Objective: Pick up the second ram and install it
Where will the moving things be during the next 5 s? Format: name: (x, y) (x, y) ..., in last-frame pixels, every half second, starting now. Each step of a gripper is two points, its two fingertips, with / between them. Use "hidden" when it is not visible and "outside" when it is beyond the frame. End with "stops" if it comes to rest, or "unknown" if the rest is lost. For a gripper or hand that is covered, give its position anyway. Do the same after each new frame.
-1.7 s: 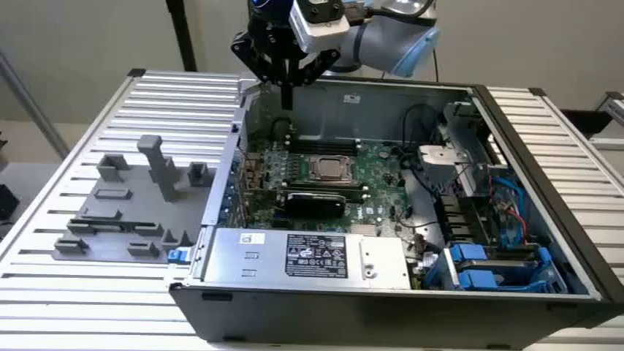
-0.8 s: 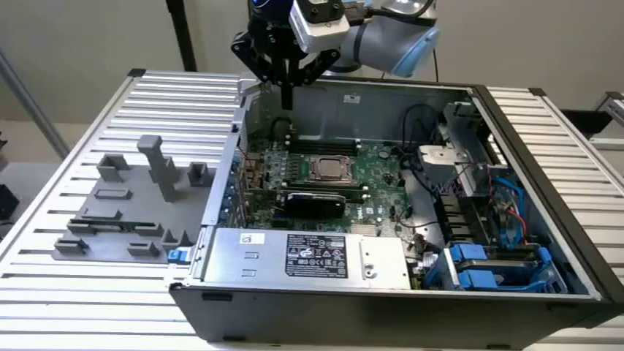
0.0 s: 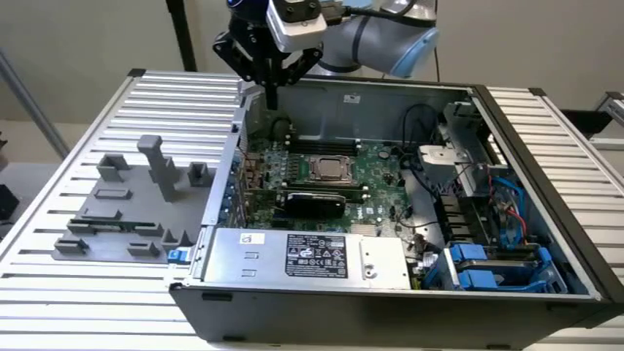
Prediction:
black robot gripper: (270, 108)/(275, 108) (253, 109)/(258, 109) (235, 109)/(241, 109) (218, 110)/(223, 110) (200, 111)/(206, 110) (183, 113)/(189, 112) (166, 116)/(171, 114) (148, 118)/(154, 117) (131, 121)/(137, 119) (116, 125)/(122, 123) (104, 129)/(110, 127)

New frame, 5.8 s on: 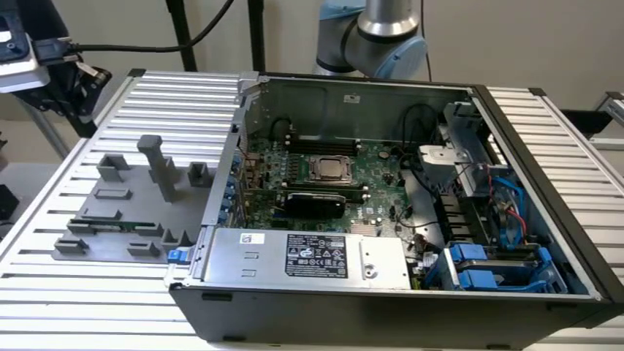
black robot gripper: (85, 137)/(91, 134) (82, 140)/(87, 137) (79, 143)/(85, 140) (79, 143)/(85, 140) (79, 144)/(85, 141) (79, 145)/(85, 142) (79, 146)/(85, 144) (80, 148)/(86, 146) (81, 149)/(87, 147) stops

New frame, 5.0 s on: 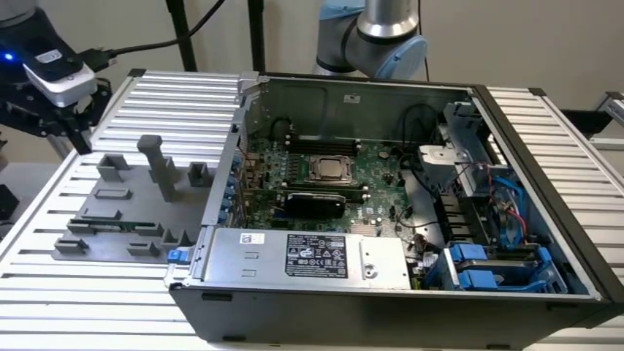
black robot gripper: (82, 153)/(89, 151) (83, 156)/(90, 154) (84, 158)/(91, 156) (85, 160)/(92, 158) (86, 161)/(93, 160) (86, 163)/(93, 161) (87, 165)/(94, 162) (88, 166)/(94, 164) (89, 168)/(95, 166) stops

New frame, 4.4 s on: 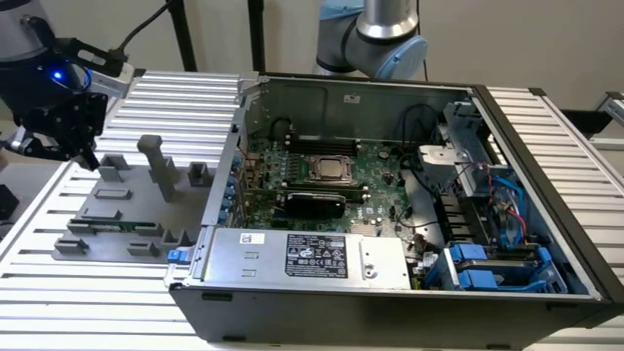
black robot gripper: (90, 170)/(96, 167) (91, 172)/(97, 169) (91, 174)/(97, 171) (92, 177)/(98, 173) (94, 181)/(99, 176) (96, 187)/(102, 181) (97, 193)/(103, 186) (99, 199)/(105, 190) (100, 206)/(107, 194) (102, 212)/(109, 199) (104, 217)/(111, 203)

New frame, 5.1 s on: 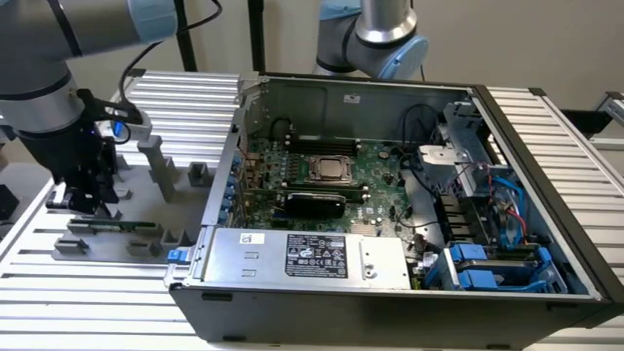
black robot gripper: (104, 218)/(111, 204) (107, 222)/(114, 207) (109, 225)/(115, 210) (110, 228)/(117, 214) (112, 231)/(119, 216) (114, 232)/(120, 219) (116, 231)/(120, 220) stops

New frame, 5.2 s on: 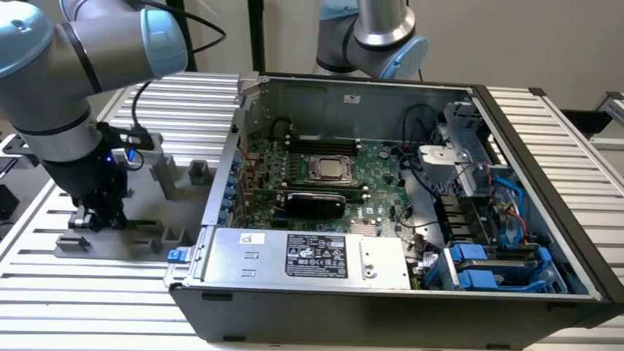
green RAM stick: (114, 223) (114, 223) (113, 223) (112, 221) (108, 215) (104, 207) (100, 198) (102, 187) (103, 176) (104, 165) (106, 154)
black robot gripper: (118, 227)/(120, 223) (118, 227)/(120, 223) (118, 226)/(120, 223) (117, 225)/(119, 221) (114, 218)/(115, 214) (110, 210)/(112, 206) (105, 202)/(107, 198) (108, 191)/(111, 187) (112, 180)/(114, 176) (115, 169)/(117, 165) (118, 158)/(121, 154)

